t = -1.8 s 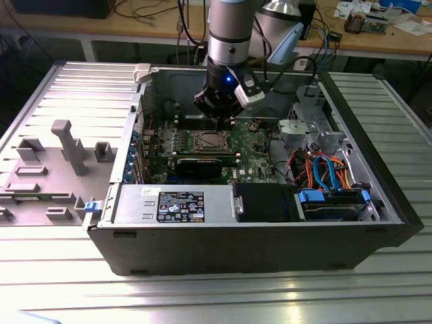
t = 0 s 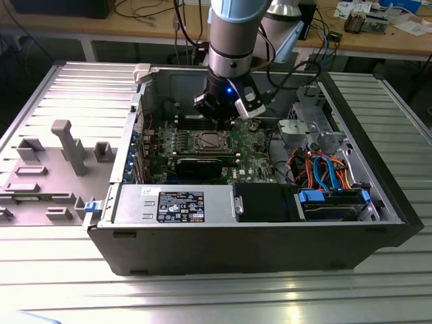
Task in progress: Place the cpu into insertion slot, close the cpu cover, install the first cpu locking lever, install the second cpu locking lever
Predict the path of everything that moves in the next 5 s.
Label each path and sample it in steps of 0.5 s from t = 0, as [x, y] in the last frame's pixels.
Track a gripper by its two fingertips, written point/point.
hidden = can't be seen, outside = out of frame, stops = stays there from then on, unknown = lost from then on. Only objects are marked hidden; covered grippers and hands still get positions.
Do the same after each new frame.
gripper: [220, 128]/[220, 128] [220, 129]/[220, 129] [220, 133]/[220, 133] [221, 138]/[221, 138] [221, 139]/[221, 139] [217, 140]/[217, 140] [212, 141]/[212, 141] [208, 143]/[207, 143] [203, 145]/[203, 145] [201, 145]/[201, 145] [200, 148]/[200, 148]

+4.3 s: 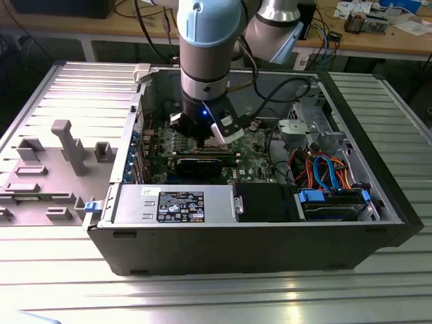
gripper: [201, 144]/[201, 144] [201, 146]/[200, 147] [200, 148]/[200, 148] [200, 150]/[200, 150] [198, 151]/[198, 151] [196, 152]/[196, 152] stops

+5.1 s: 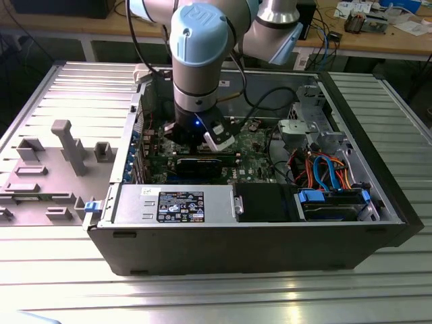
gripper: [194, 150]/[193, 150] [194, 150]/[193, 150] [194, 151]/[193, 151] [194, 152]/[193, 152] [195, 148]/[195, 148] [198, 146]/[198, 146] [201, 145]/[201, 145] [204, 142]/[203, 142] [205, 142]/[205, 142] [206, 140]/[205, 140] [206, 136]/[206, 136]

